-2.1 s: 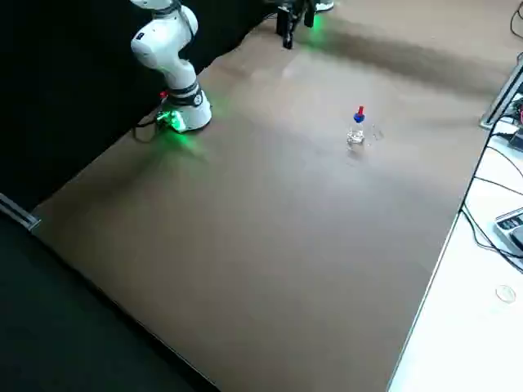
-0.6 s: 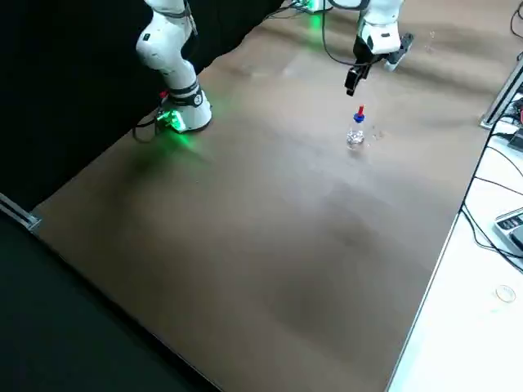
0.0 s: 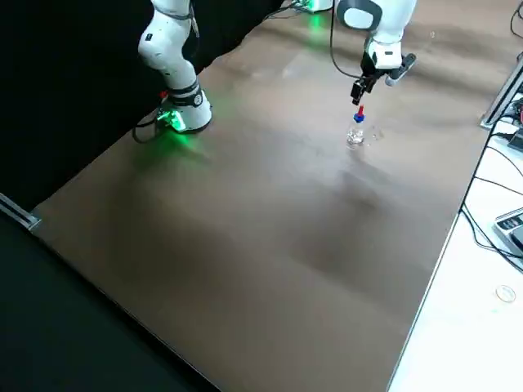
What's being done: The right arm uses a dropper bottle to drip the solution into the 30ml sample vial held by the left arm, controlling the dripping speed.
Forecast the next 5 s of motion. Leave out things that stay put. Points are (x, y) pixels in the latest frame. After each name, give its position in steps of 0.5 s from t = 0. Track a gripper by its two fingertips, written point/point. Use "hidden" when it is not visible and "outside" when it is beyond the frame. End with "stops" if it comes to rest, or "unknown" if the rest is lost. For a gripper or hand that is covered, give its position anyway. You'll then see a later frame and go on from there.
left gripper: (355, 104)/(362, 93) (358, 110)/(362, 103) (359, 112)/(362, 106) stops
right gripper: outside outside outside outside (424, 36)/(445, 43) (422, 37)/(442, 44) (420, 38)/(440, 46) (421, 40)/(438, 47) (421, 42)/(436, 47) (422, 44)/(434, 48) (422, 46)/(431, 49)

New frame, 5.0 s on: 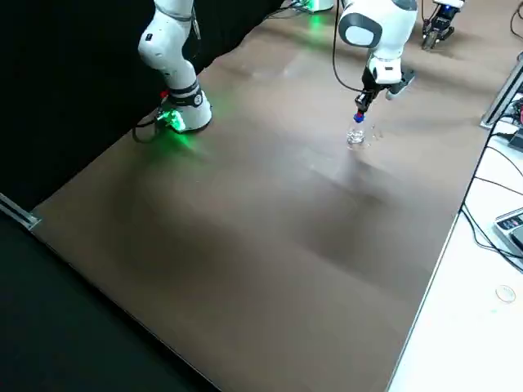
dropper with red bulb: (359, 120) (359, 119) (359, 114) (359, 107) (359, 99) (361, 89) (365, 76) (368, 63) (374, 53) (380, 47) (386, 41)
small clear glass vial: (429, 42) (429, 42) (429, 42) (429, 42) (427, 41) (422, 41) (415, 45) (407, 50) (402, 53) (399, 56) (397, 59)
left gripper: (360, 113)/(362, 109) (360, 112)/(362, 108) (360, 106)/(362, 102) (361, 98)/(362, 94) (361, 90)/(364, 86) (363, 80)/(366, 76) (366, 66)/(369, 62) (370, 53)/(372, 49) (374, 43)/(377, 39) (381, 37)/(383, 33) (387, 30)/(390, 26)
right gripper: (422, 46)/(431, 49) (422, 46)/(431, 49) (423, 47)/(431, 49) (423, 46)/(432, 49) (420, 45)/(428, 47) (415, 46)/(423, 48) (407, 50)/(416, 52) (400, 54)/(409, 57) (395, 58)/(404, 61) (392, 61)/(401, 64) (389, 65)/(398, 67)

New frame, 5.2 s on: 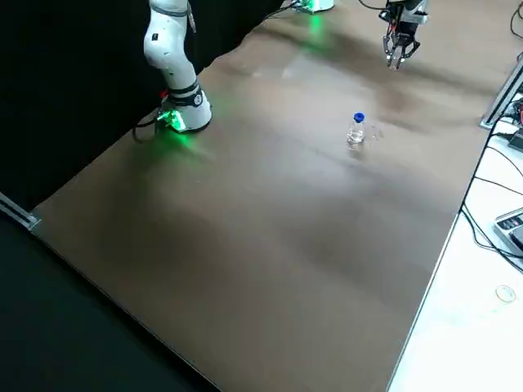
dropper with red bulb: (389, 38) (392, 38) (393, 39) (394, 42) (395, 44) (394, 45) (394, 45) (393, 46) (393, 48) (392, 52) (391, 56)
small clear glass vial: (395, 60) (395, 60) (395, 60) (395, 60) (395, 60) (395, 60) (395, 60) (395, 60) (398, 60) (404, 60) (410, 60)
left gripper: (390, 28)/(392, 24) (392, 28)/(394, 24) (394, 29)/(396, 25) (395, 32)/(397, 29) (395, 34)/(397, 31) (395, 35)/(397, 31) (395, 36)/(397, 32) (395, 36)/(396, 32) (393, 38)/(395, 34) (392, 42)/(394, 38) (391, 47)/(393, 42)
right gripper: (388, 66)/(397, 69) (388, 66)/(397, 69) (388, 66)/(397, 69) (388, 66)/(397, 69) (388, 66)/(397, 69) (388, 66)/(397, 69) (388, 66)/(397, 69) (388, 66)/(397, 69) (391, 66)/(400, 69) (397, 66)/(406, 69) (404, 66)/(413, 69)

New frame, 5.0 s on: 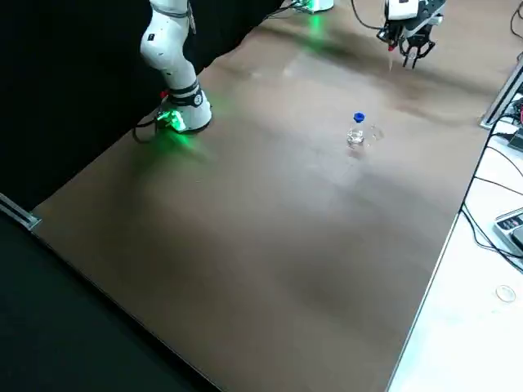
dropper with red bulb: (391, 56) (378, 77) (370, 88) (365, 94) (363, 98) (362, 101) (362, 104) (362, 106) (361, 107) (359, 117) (358, 122)
small clear glass vial: (410, 60) (425, 48) (431, 42) (433, 39) (433, 37) (432, 37) stops
left gripper: (391, 47)/(393, 42) (380, 67)/(382, 63) (372, 78)/(375, 74) (366, 84)/(369, 80) (364, 88)/(367, 84) (364, 91)/(367, 87) (364, 94)/(367, 90) (364, 96)/(367, 92) (364, 97)/(366, 93) stops
right gripper: (404, 66)/(413, 69) (418, 54)/(426, 56) (424, 47)/(433, 49) (427, 42)/(435, 45) (427, 40)/(438, 43) (426, 39)/(441, 44) (424, 37)/(443, 44) outside outside outside outside

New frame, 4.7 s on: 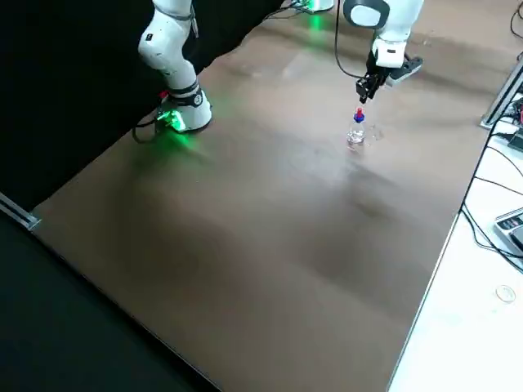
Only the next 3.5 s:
left gripper: (362, 102)/(368, 95) (360, 97)/(369, 87) (349, 64)/(360, 50) (337, 40)/(351, 22) (327, 37)/(343, 18) (317, 34)/(336, 14) (312, 36)/(331, 16) (309, 38)/(328, 17)

